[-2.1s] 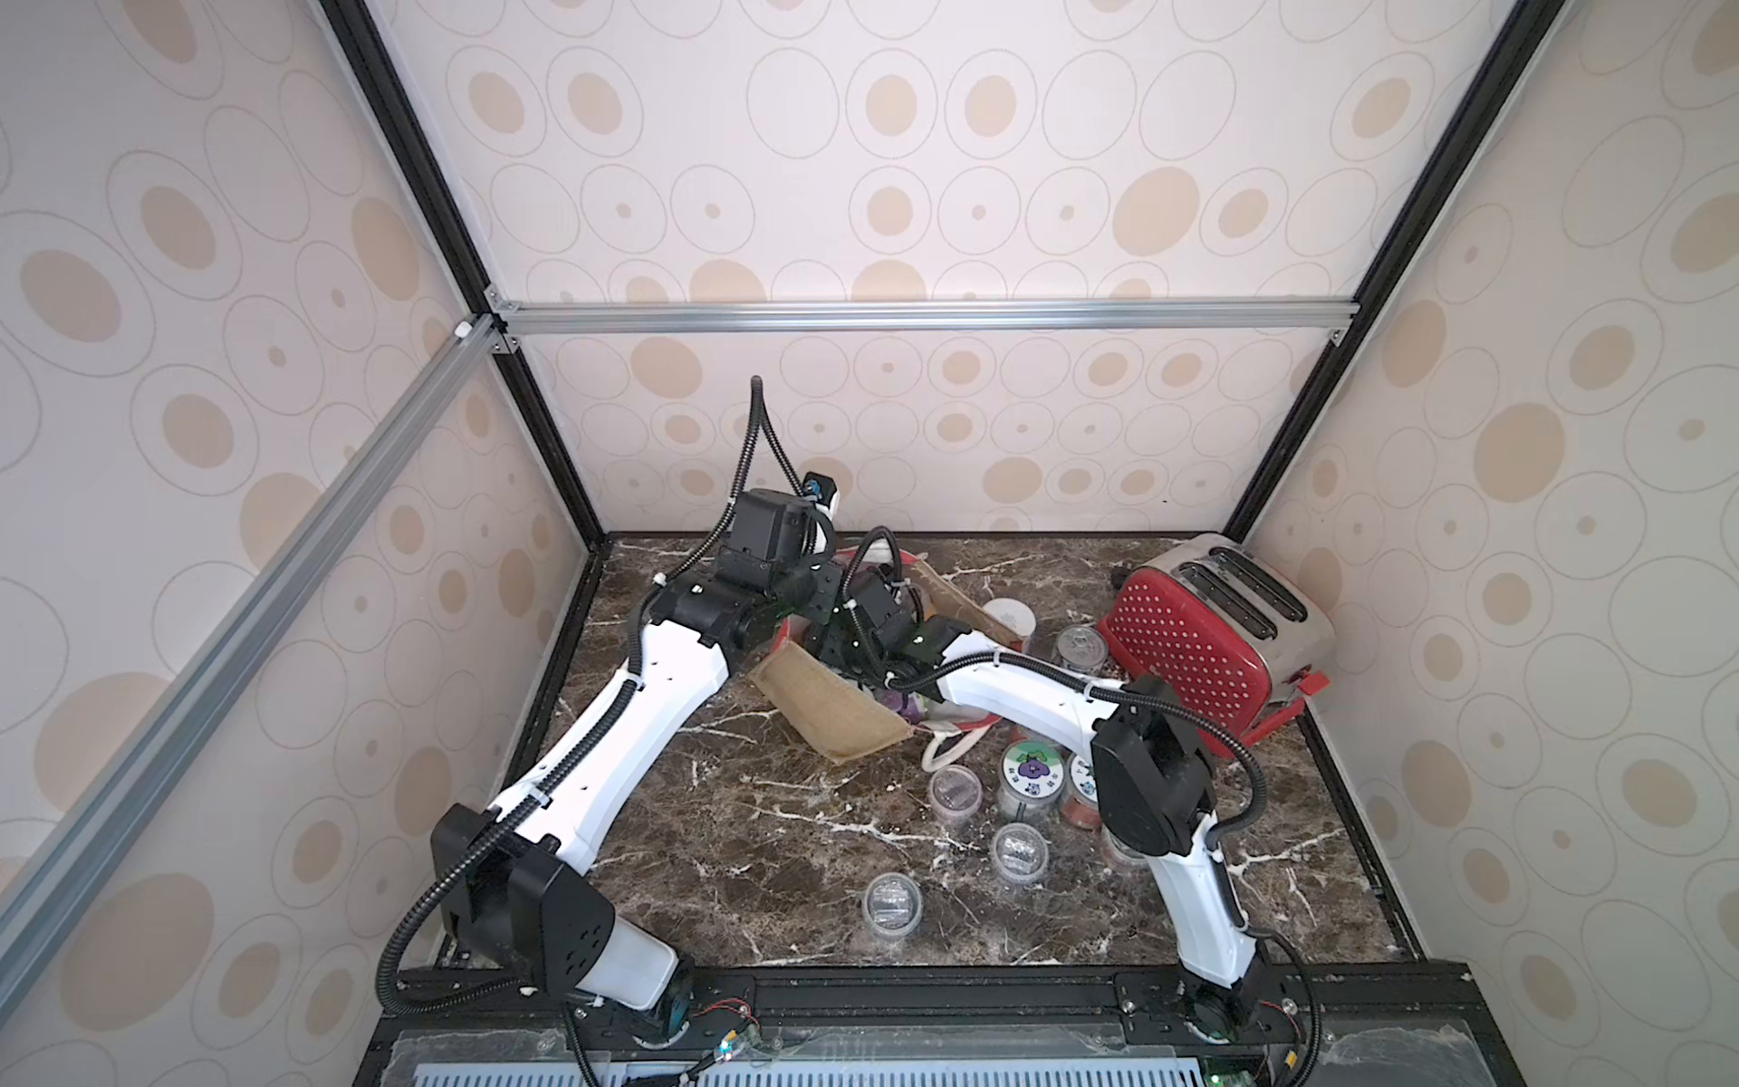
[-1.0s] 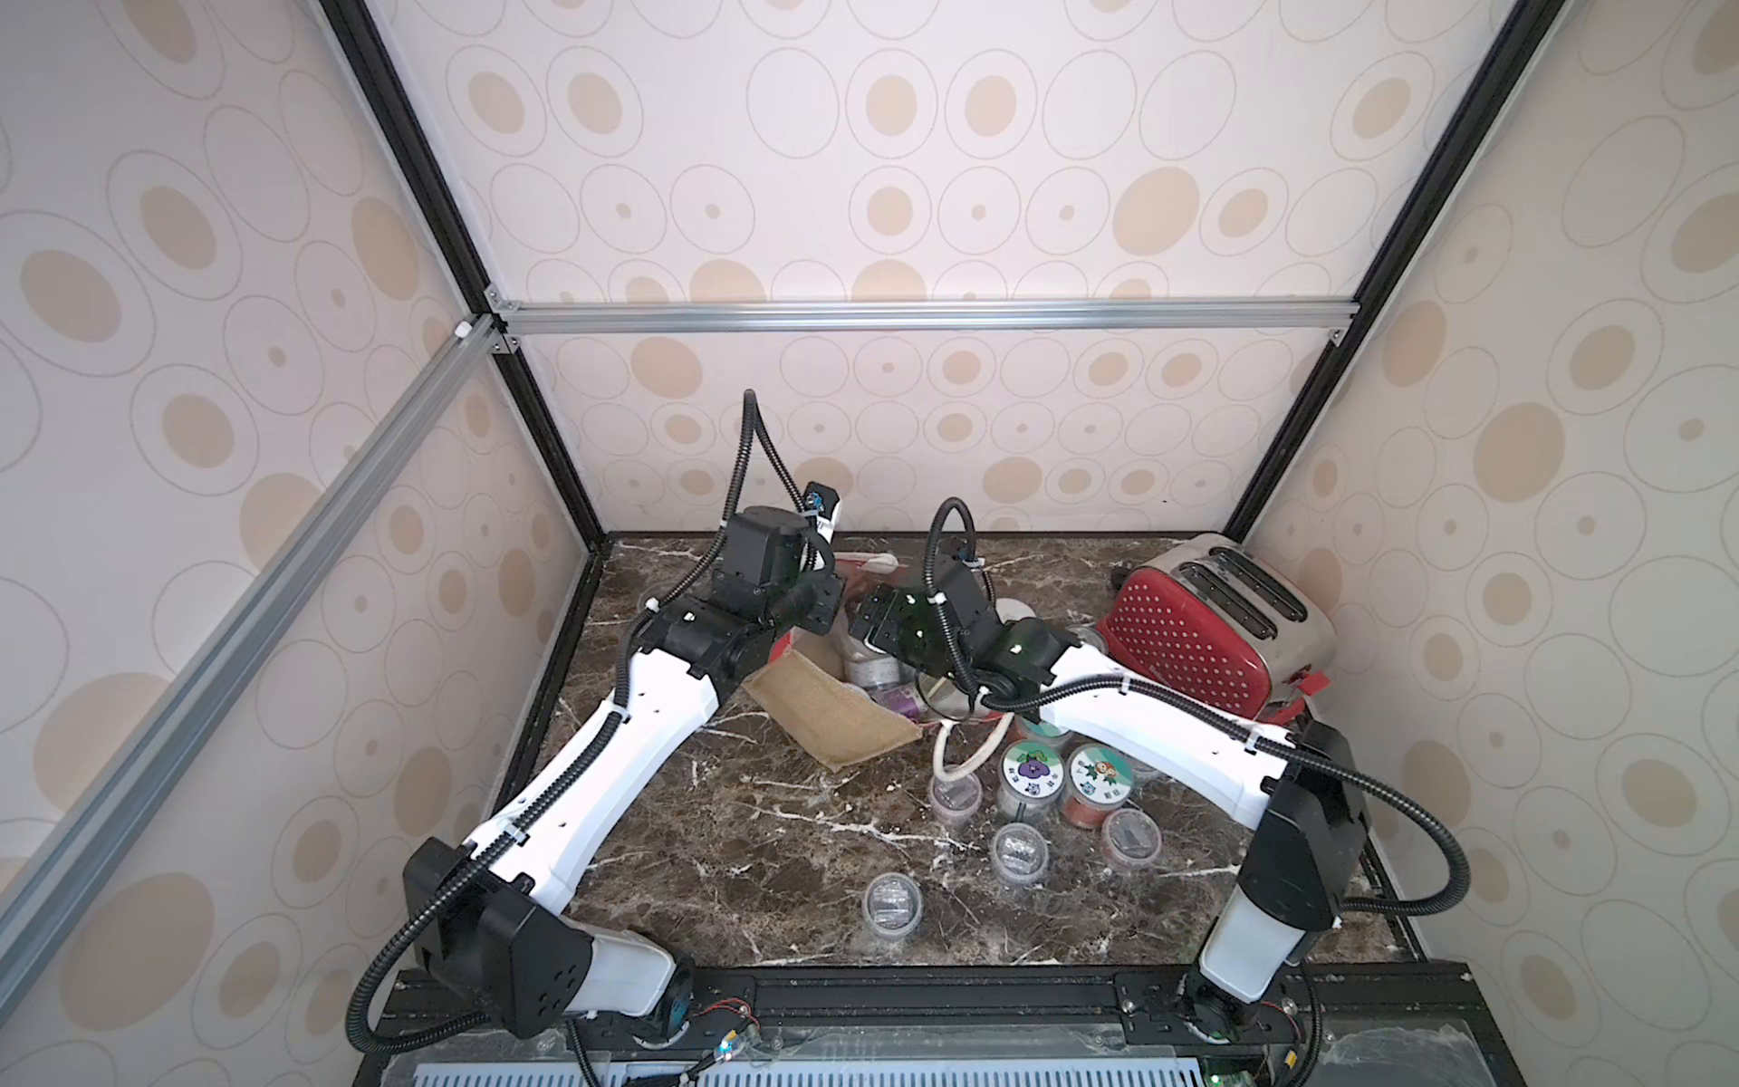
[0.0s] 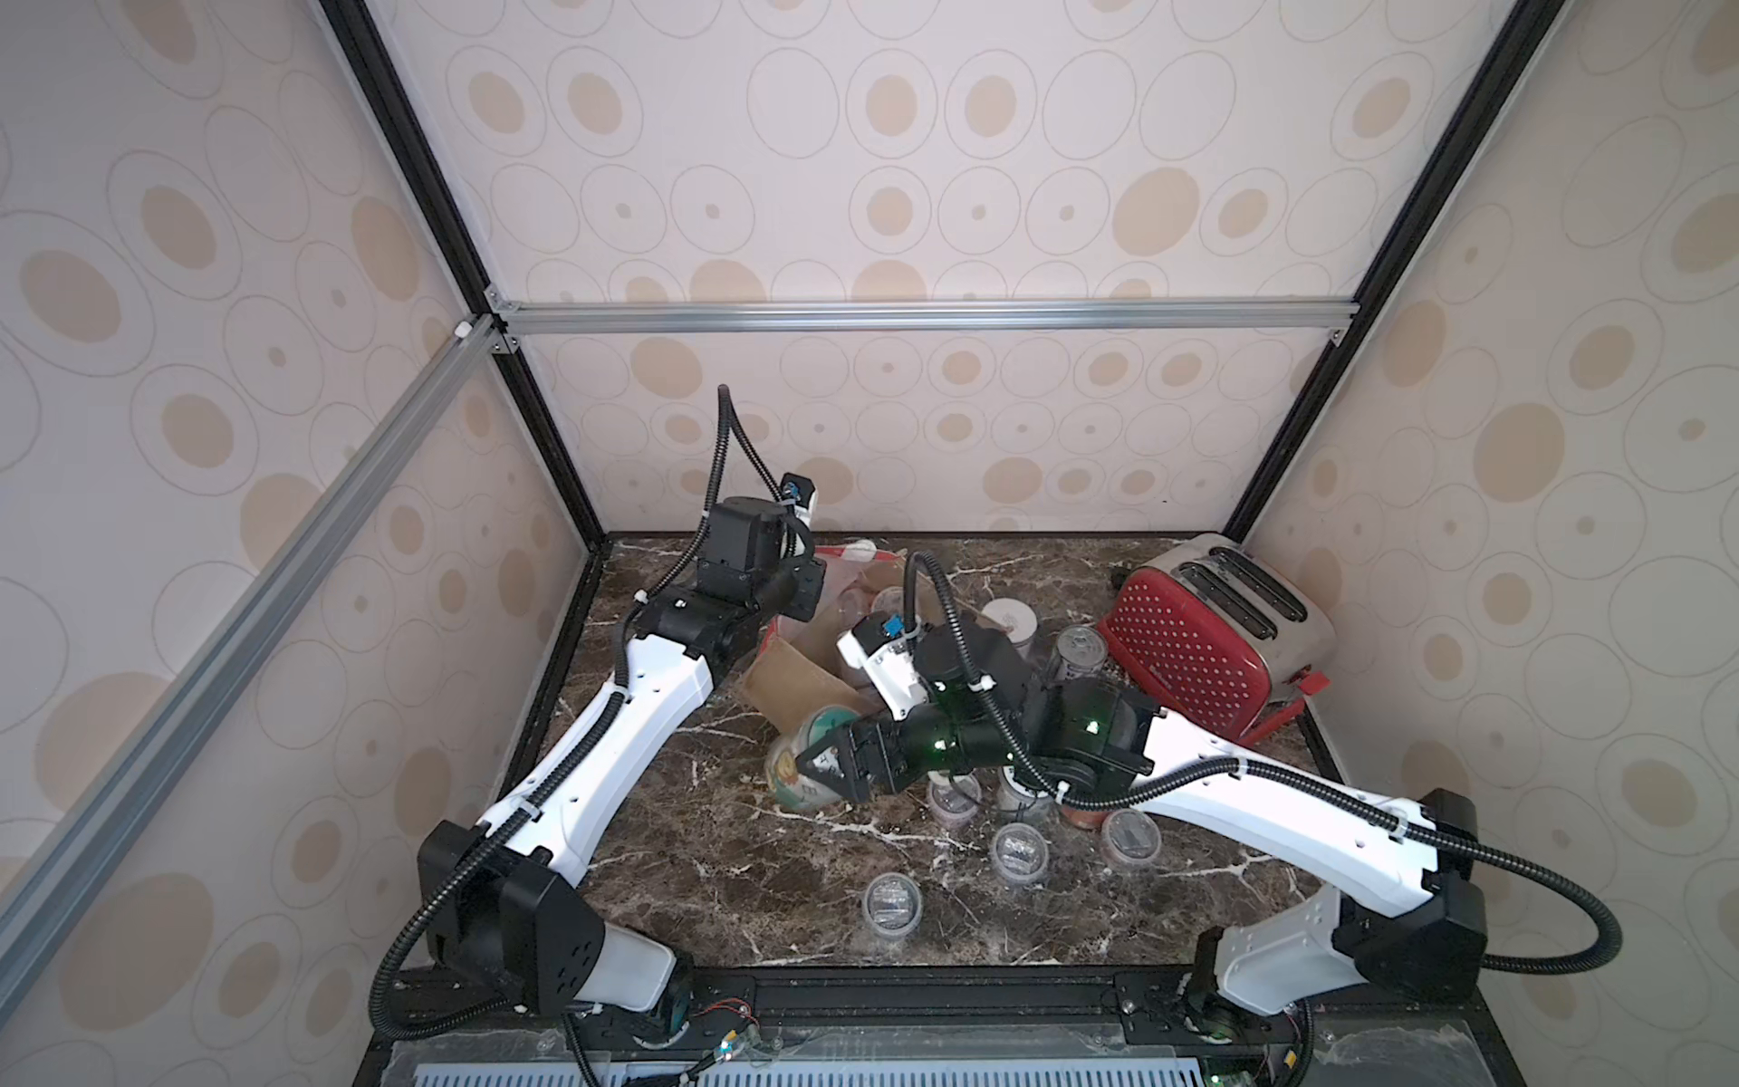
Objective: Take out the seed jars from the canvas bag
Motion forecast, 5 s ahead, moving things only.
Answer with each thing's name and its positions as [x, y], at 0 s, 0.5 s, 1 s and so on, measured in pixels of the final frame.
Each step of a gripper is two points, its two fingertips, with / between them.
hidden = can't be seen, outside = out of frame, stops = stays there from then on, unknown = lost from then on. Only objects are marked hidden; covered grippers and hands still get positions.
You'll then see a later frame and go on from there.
red and tan canvas bag: [869, 655] [869, 655] [869, 655] [869, 655] [867, 655] [851, 641] [831, 671] stops
seed jar with green and yellow picture lid: [810, 761] [771, 866] [766, 897] stops
large jar with white label: [861, 655] [861, 655] [861, 655] [861, 655] [861, 655] [845, 647] [829, 655] [828, 658] [825, 657] [821, 655] [812, 651]
small jar with purple label: hidden [888, 698] [888, 698] hidden [886, 696] hidden [819, 713] [823, 716] [824, 712] stops
robot's left gripper: [798, 557]/[801, 558] [799, 558]/[802, 558] [799, 558]/[802, 558] [800, 556]/[803, 557] [800, 557]/[803, 558] [814, 520]/[816, 521] [802, 560]/[804, 561] [803, 563]/[806, 564] [808, 570]/[811, 570] stops
robot's right gripper: [802, 762]/[851, 734] [731, 908]/[782, 853] [740, 930]/[795, 866] [770, 829]/[831, 767] [890, 710]/[942, 693] [825, 726]/[836, 724] [830, 724]/[864, 714] [844, 682]/[909, 676] [854, 660]/[924, 664] [857, 644]/[922, 660] [847, 624]/[907, 641]

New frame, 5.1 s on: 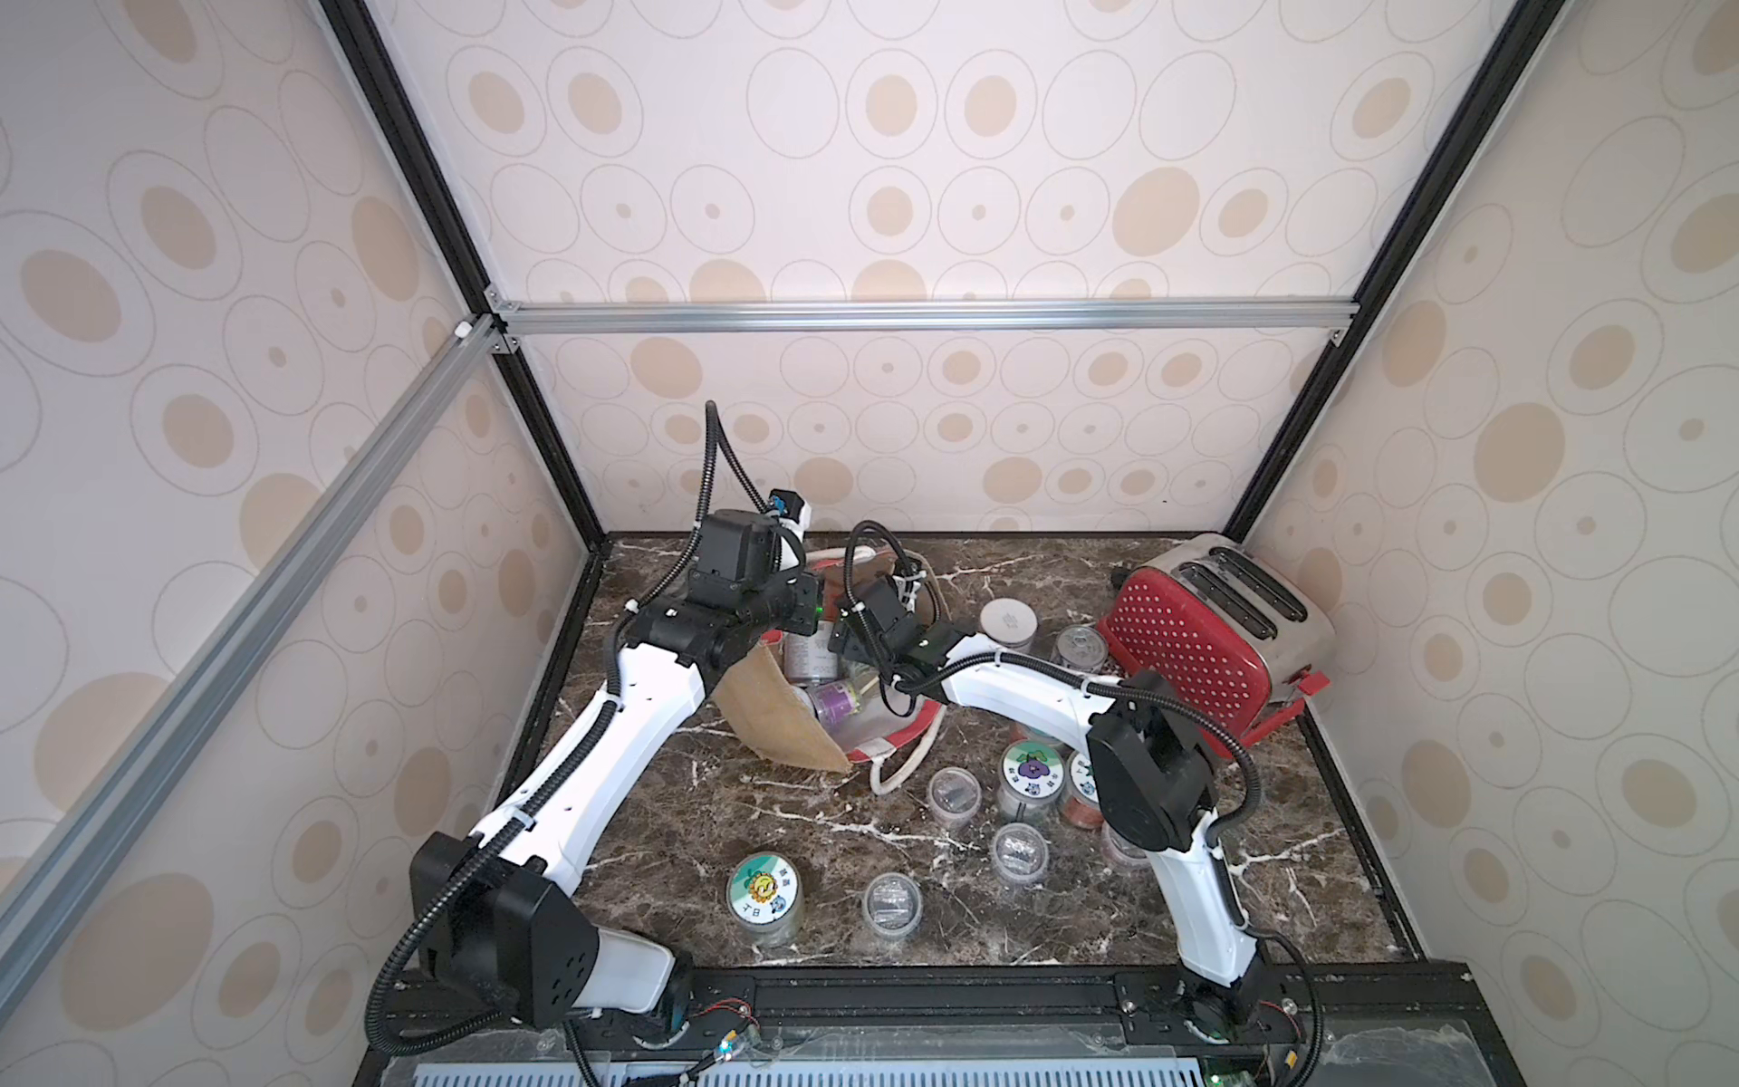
red and tan canvas bag: [829, 669] [826, 666] [825, 666] [823, 665] [822, 660] [821, 655] [817, 646] [809, 628] [810, 613] [824, 616] [837, 639]
small clear seed jar: hidden hidden hidden hidden hidden hidden [863, 596] [869, 615] [855, 709] [836, 815] [840, 851]
small jar with purple label: [829, 701] [826, 698] [826, 698] [826, 695] [826, 692] [827, 690] [827, 689] [819, 681] [817, 668] [826, 670] [831, 685]
jar with white lid: [796, 704] [796, 704] [796, 704] [796, 704] [794, 704] [794, 703] [792, 699] [783, 688] stops
robot's left gripper: [810, 582]/[813, 583] [810, 585]/[813, 585] [808, 584]/[811, 585] [810, 585]/[812, 586] [817, 587]/[819, 587] [816, 585]/[818, 586] [808, 572]/[811, 573] [796, 558]/[799, 559] [803, 514]/[805, 514] [808, 531]/[810, 532] [804, 548]/[806, 548]
robot's right gripper: [845, 621]/[902, 636] [842, 609]/[883, 617] [843, 613]/[879, 617] [825, 592]/[884, 598] [828, 594]/[878, 603] [834, 594]/[874, 600] [842, 581]/[884, 581] [844, 614]/[888, 603] [821, 737]/[863, 700] [812, 840]/[849, 797] [808, 877]/[854, 819]

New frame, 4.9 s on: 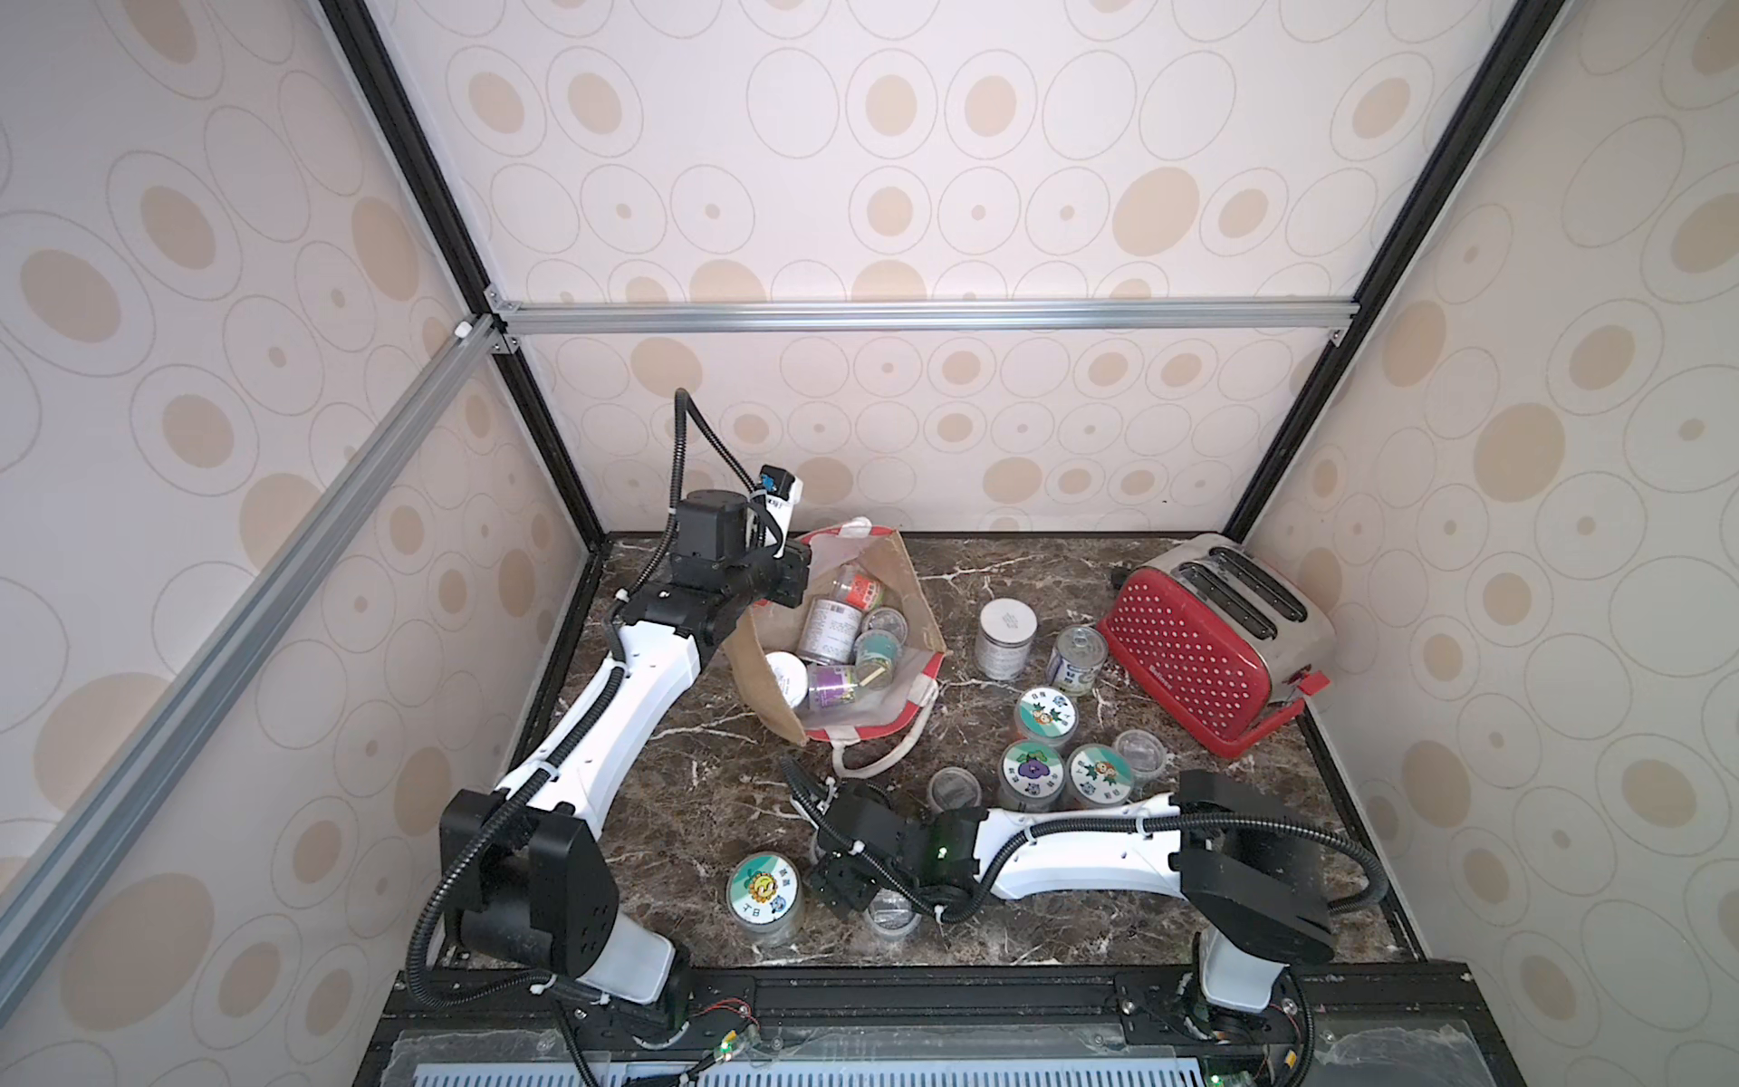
red and tan canvas bag: [837, 639] [836, 640] [834, 646] [832, 656] [834, 672] [837, 677] [840, 677] [838, 675] [837, 673] [834, 663] [834, 658]
robot's left gripper: [804, 548]/[806, 549] [806, 549]/[809, 549] [810, 554]/[813, 555] [813, 563]/[815, 564] [825, 588]/[827, 589] stops
robot's right gripper: [809, 875]/[852, 821] [842, 771]/[890, 731] [827, 720]/[848, 708] [808, 740]/[834, 726] [831, 681]/[877, 671] [843, 679]/[903, 676] [845, 674]/[901, 682] [846, 680]/[888, 693] [851, 683]/[882, 692] [846, 669]/[877, 674] [843, 677]/[873, 672]

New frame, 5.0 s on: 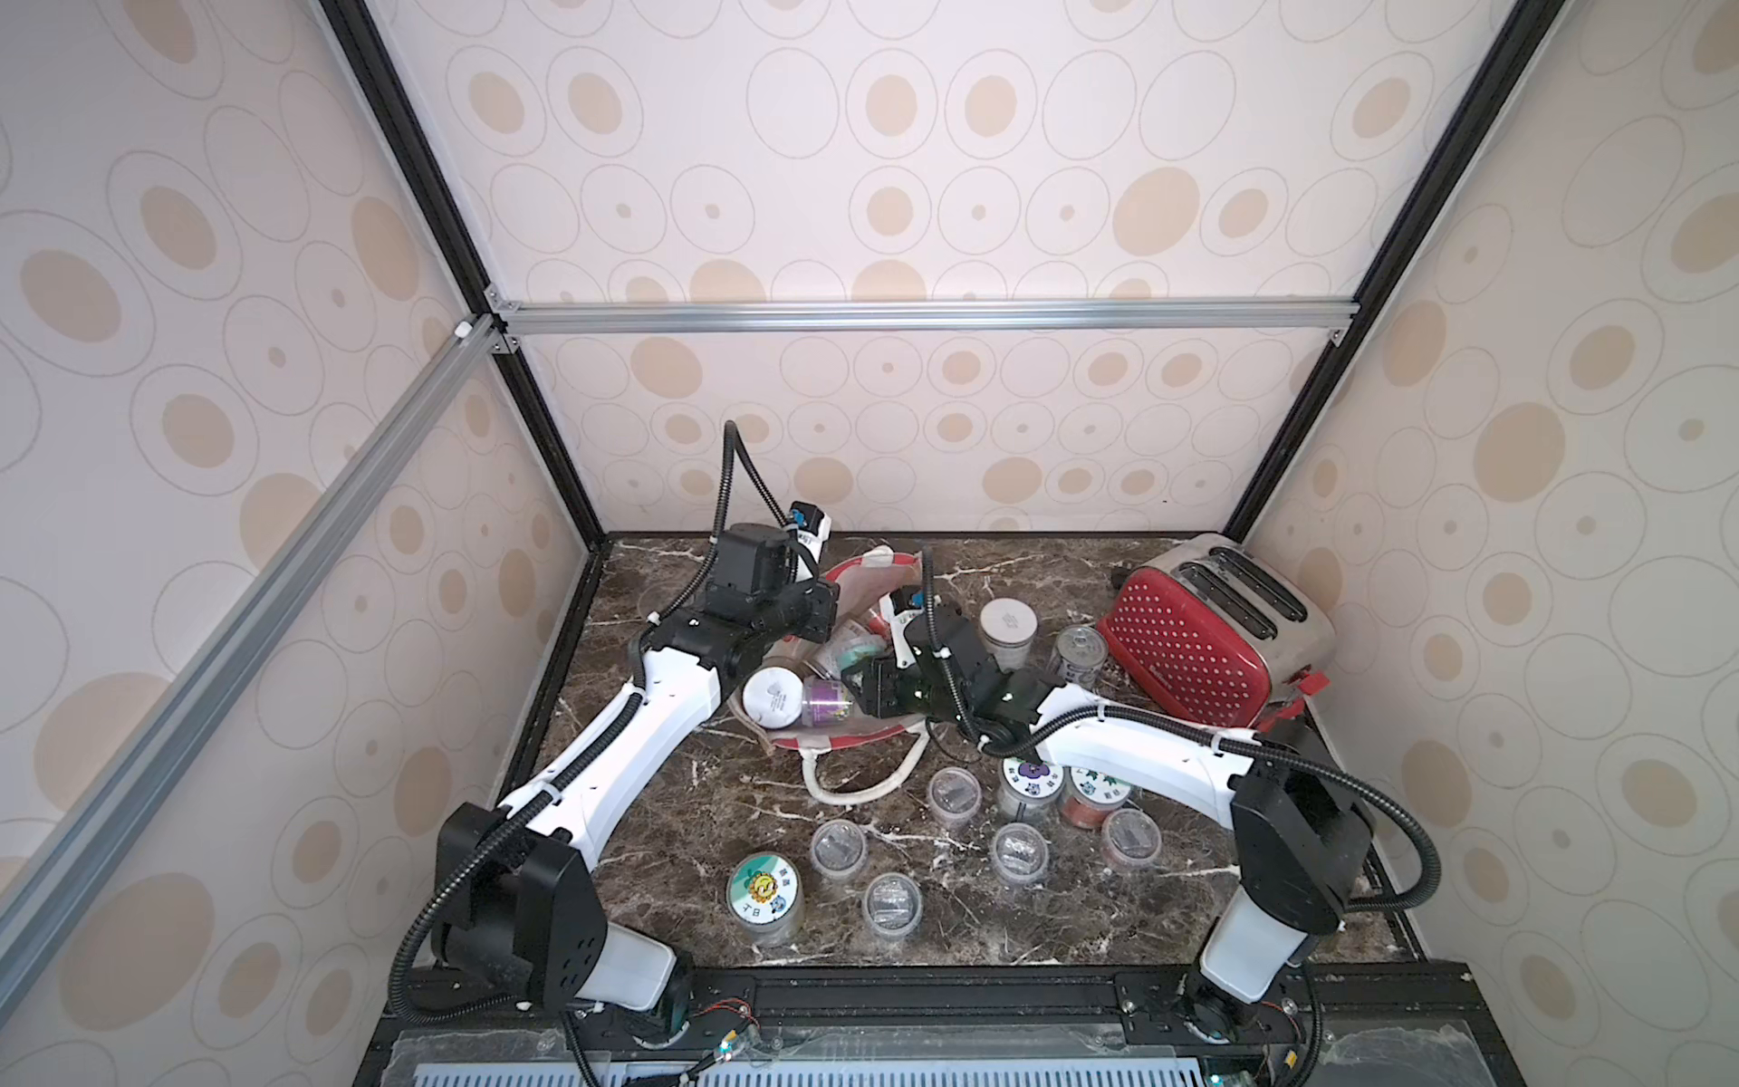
red and tan canvas bag: [834, 660] [829, 625] [824, 616] stops
small clear jar with teal label: [856, 655] [837, 663] [850, 680] [855, 693] [853, 705] [851, 717] [846, 717] [812, 727] [754, 765] [723, 794] [710, 797]
jar with white lid: [772, 698] [769, 679] [771, 662] [774, 649] hidden hidden hidden [774, 647] stops
robot's left gripper: [828, 587]/[831, 588] [834, 571]/[836, 572] [786, 538]/[848, 542] [778, 552]/[844, 555] [821, 688]/[868, 681] [844, 708]/[877, 700] [847, 707]/[874, 700] [810, 697]/[844, 690] [722, 745]/[762, 727] [685, 784]/[726, 757] [659, 805]/[721, 762]
robot's right gripper: [844, 676]/[874, 673] [825, 690]/[852, 672] [840, 710]/[866, 689] [848, 722]/[874, 698] [847, 734]/[870, 707] [836, 743]/[860, 714] [831, 746]/[859, 711] [843, 754]/[893, 702] [866, 744]/[921, 698] [883, 736]/[939, 692] [885, 742]/[941, 701]

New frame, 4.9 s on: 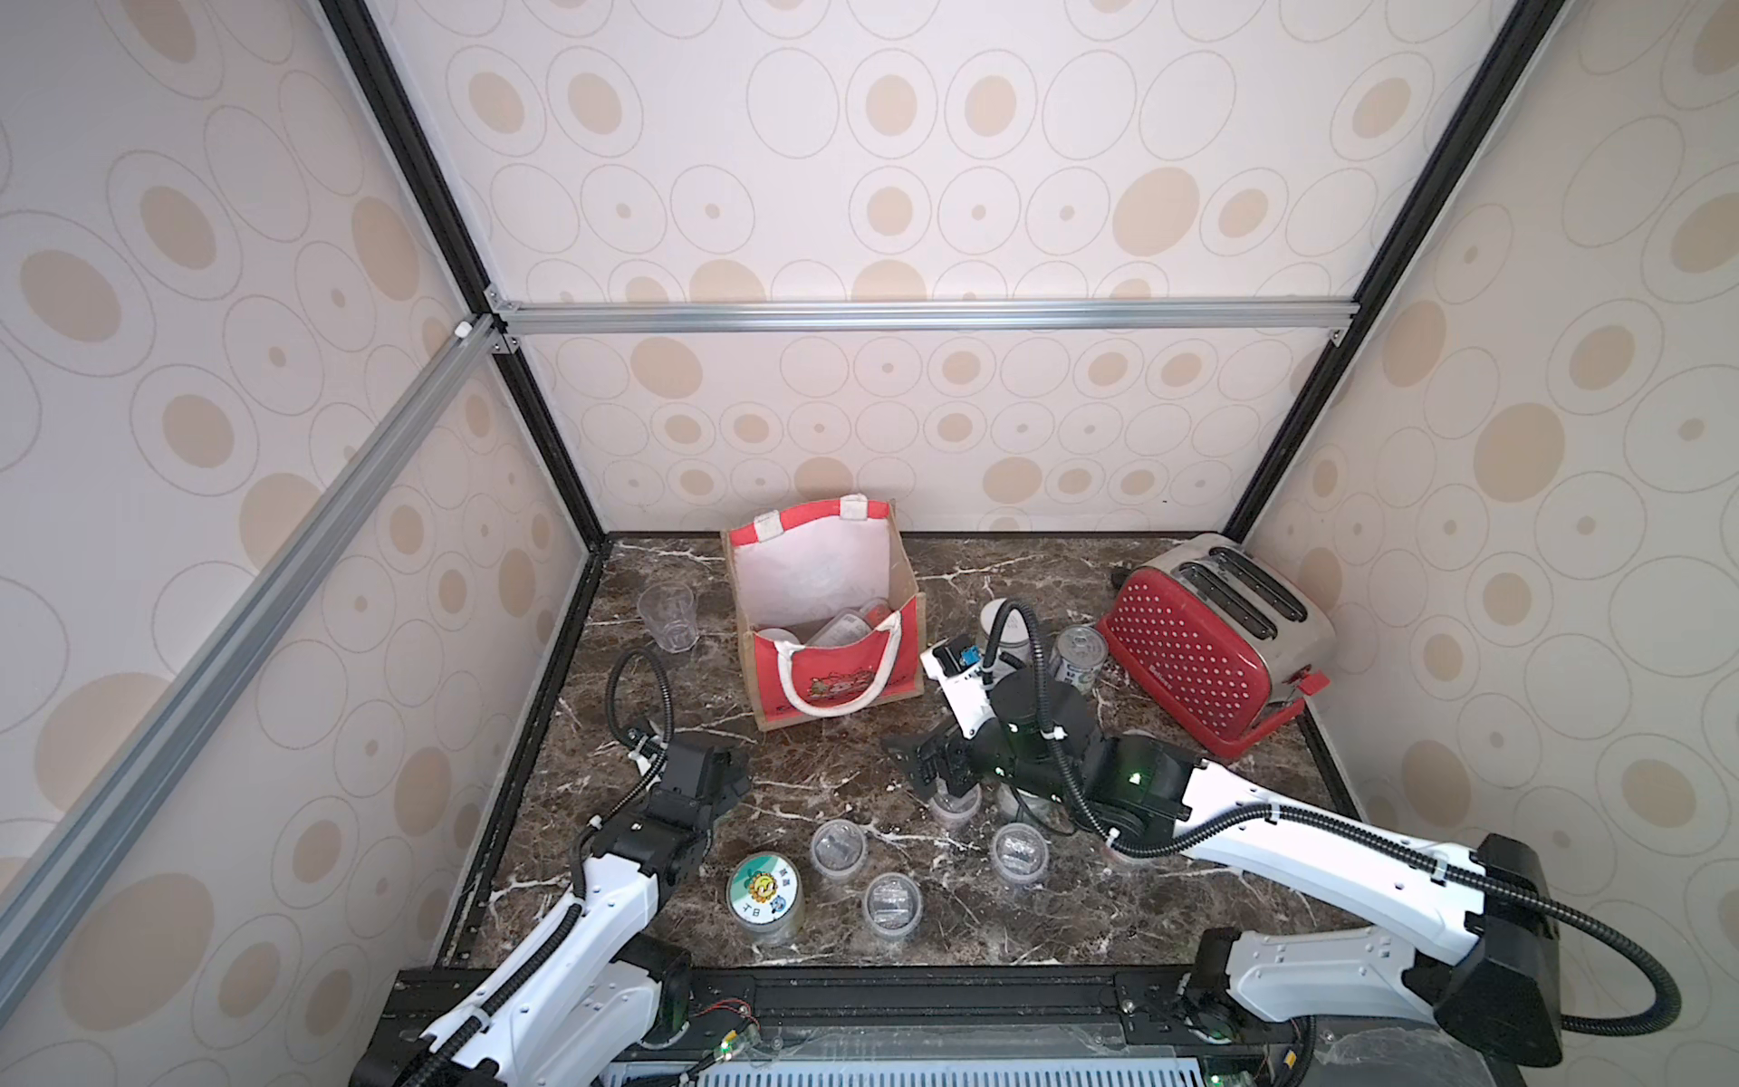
red and tan canvas bag: [823, 609] [826, 612] [828, 616] [833, 631] [849, 664] [868, 693] [881, 709] [884, 709] [881, 695] stops
large jar with white label: [840, 633] hidden hidden [845, 647] [845, 653] [856, 666] [870, 678] [873, 682] [870, 682] [869, 682] hidden
small jar with purple label: hidden hidden hidden [834, 696] [841, 711] [860, 726] [877, 745] [885, 746] [883, 735] stops
jar with white lid: [774, 647] [778, 648] [781, 649] [791, 666] [798, 686] [812, 705] [824, 727] stops
robot's left gripper: [661, 803]/[722, 760] [648, 779]/[711, 732] [670, 577]/[748, 553] [740, 516]/[810, 528] [802, 550]/[855, 573] [840, 589]/[846, 592] [848, 616]/[854, 619] [852, 610]/[859, 613] stops
robot's right gripper: [885, 741]/[942, 699] [867, 701]/[920, 668] [808, 621]/[840, 614] [846, 713]/[871, 709] [868, 744]/[891, 742] [881, 747]/[907, 746] [864, 707]/[908, 707] [855, 688]/[916, 699] [850, 668]/[909, 690] [846, 671]/[901, 699] [838, 673]/[891, 702]

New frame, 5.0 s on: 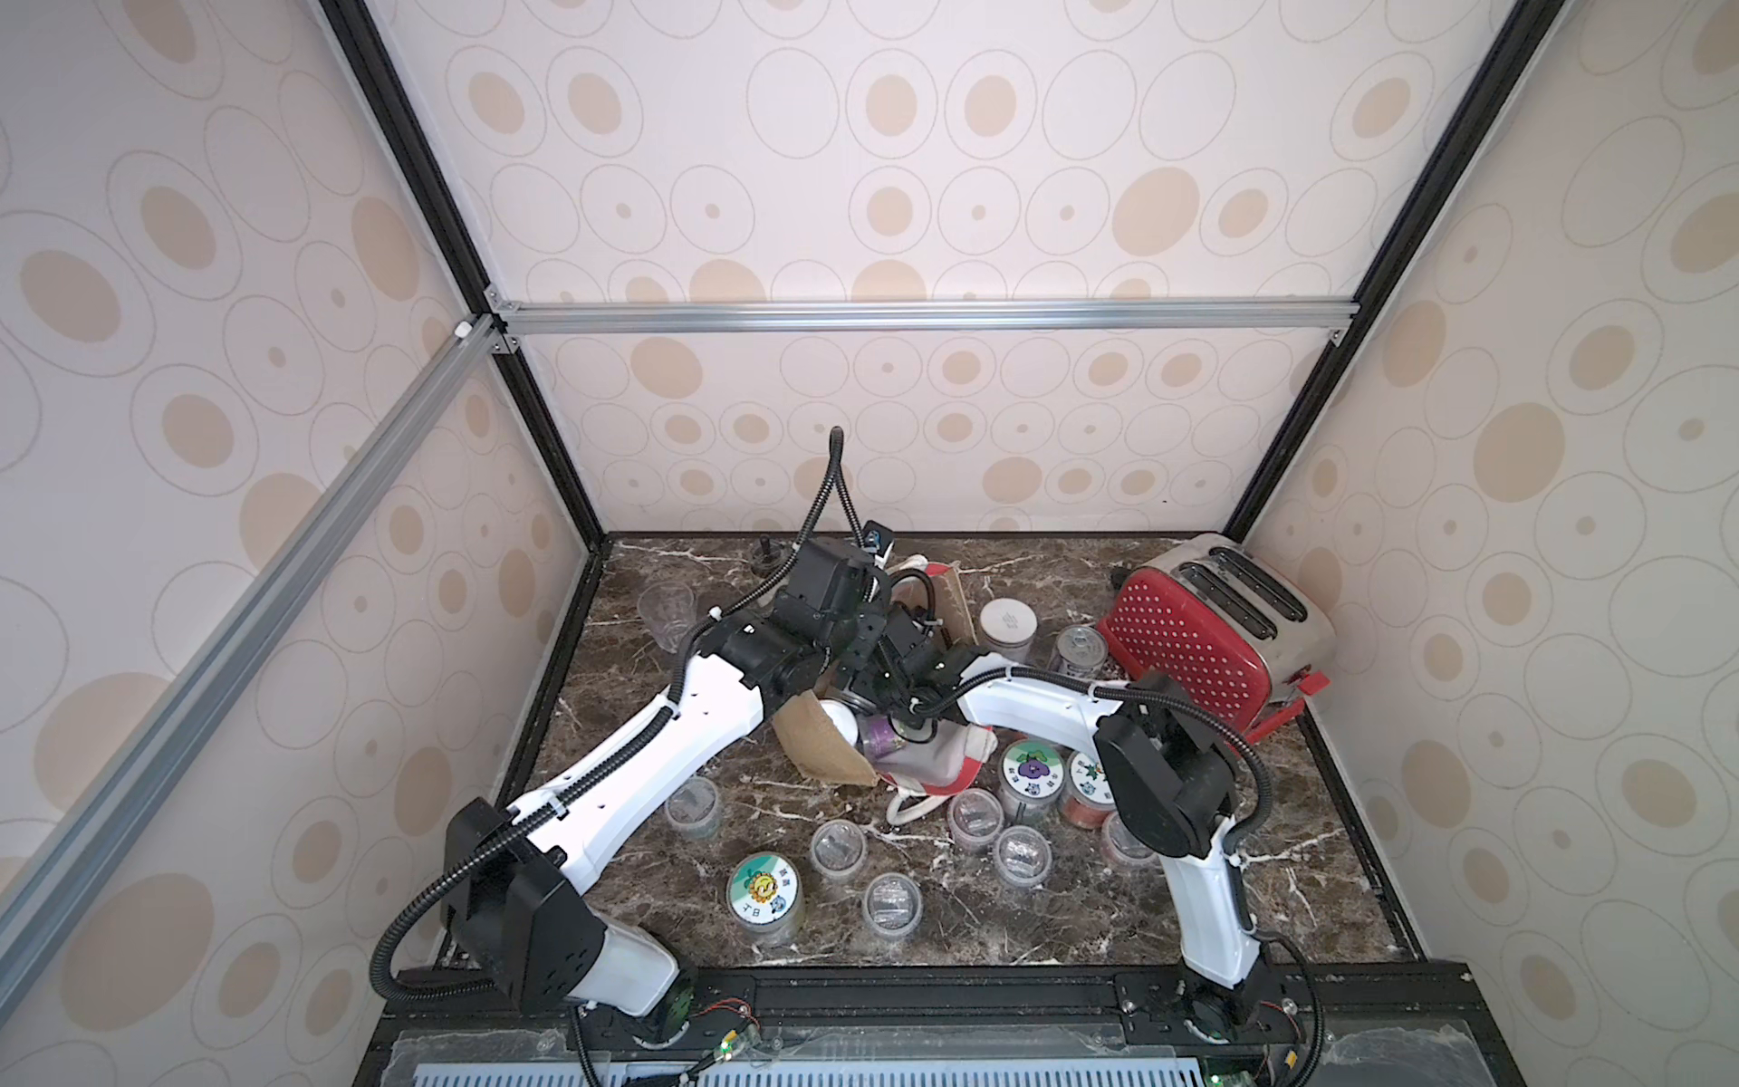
red and tan canvas bag: [883, 693] [883, 690] [879, 681] [864, 663] [840, 642] [801, 619] [782, 608] stops
large jar with white label: hidden hidden [883, 649] [881, 640] [877, 634] [903, 636] [912, 640] stops
jar with white lid: [834, 723] [829, 715] [827, 705] [817, 694] [804, 685] hidden hidden hidden hidden hidden hidden
robot's left gripper: [858, 603]/[864, 607] [858, 598]/[864, 601] [845, 575]/[851, 578] [815, 562]/[822, 564] [760, 553]/[767, 555] [704, 552]/[777, 554] [733, 559]/[809, 558] [860, 661]/[929, 671] stops
robot's right gripper: [838, 673]/[891, 702] [837, 672]/[883, 693] [855, 665]/[904, 677] [852, 635]/[898, 641] [856, 633]/[895, 650] [884, 621]/[915, 652] [895, 626]/[919, 669] [902, 608]/[915, 659] stops

